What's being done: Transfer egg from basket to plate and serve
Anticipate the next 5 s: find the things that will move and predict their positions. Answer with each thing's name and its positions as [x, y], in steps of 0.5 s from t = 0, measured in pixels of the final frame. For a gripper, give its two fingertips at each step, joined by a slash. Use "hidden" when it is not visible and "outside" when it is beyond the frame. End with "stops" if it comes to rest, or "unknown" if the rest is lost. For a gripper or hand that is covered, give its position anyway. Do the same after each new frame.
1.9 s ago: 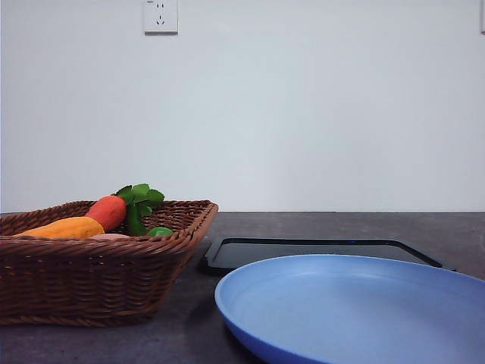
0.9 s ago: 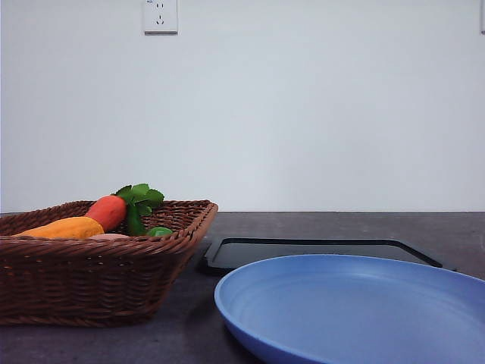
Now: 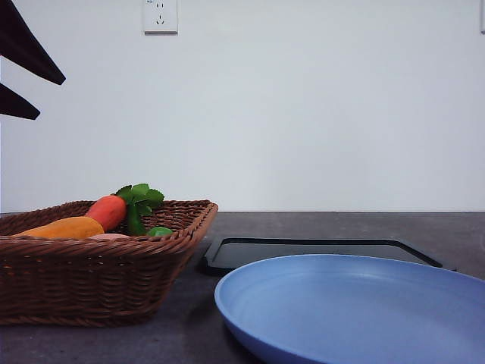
brown egg: [109, 251] [109, 251] [109, 251] [109, 251] [109, 251] [109, 251] hidden hidden hidden [155, 156] [293, 77]
blue plate: [371, 317] [371, 317] [364, 296] [367, 246] [384, 194] [394, 169] [394, 170] [393, 169] [393, 171] [393, 173] [361, 204]
robot's left gripper: [40, 106]/[57, 81] [40, 106]/[57, 81] [38, 109]/[59, 79] [65, 96]/[85, 66] [119, 191]/[131, 190] [122, 261]/[133, 266] [123, 262]/[131, 266] [123, 277]/[132, 282] [122, 276]/[129, 279] [173, 158]/[183, 155] [310, 69]/[326, 56]
robot's right gripper: outside [479, 309]/outside [483, 317]/[483, 317] [460, 230]/[460, 230] outside outside outside outside outside outside [462, 211]/[462, 211]

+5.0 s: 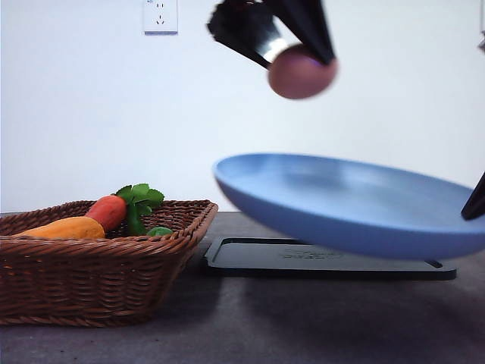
brown egg: [302, 71] [335, 204] [355, 213] [372, 221] [354, 226] [344, 233] [340, 239] [338, 240] [342, 240] stops
blue plate: [358, 206] [356, 232] [356, 234] [355, 236] [337, 233] [327, 236] [326, 243] stops
robot's left gripper: [310, 69]/[326, 56] [356, 208]/[377, 207] [354, 211]/[389, 209] [298, 64]/[325, 44] outside outside outside outside [98, 16]/[98, 16] [66, 75]/[66, 75] [63, 92]/[63, 92]
robot's right gripper: [462, 211]/[462, 211] [458, 231]/[458, 231] [466, 239]/[466, 239] [457, 241]/[457, 241] [421, 235]/[421, 235] [386, 243]/[388, 244] [387, 243]/[406, 254] [416, 139]/[416, 139] [405, 61]/[405, 61] [421, 139]/[421, 139] [420, 136]/[420, 136]

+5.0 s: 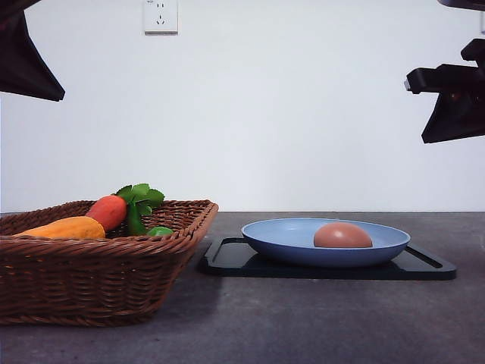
robot's left gripper: [63, 92]/[63, 92] outside outside outside stops
robot's right gripper: [420, 136]/[420, 136] [420, 134]/[420, 134] [419, 132]/[419, 132] [419, 132]/[419, 132] [419, 132]/[419, 132] [463, 82]/[463, 82] outside outside outside stops

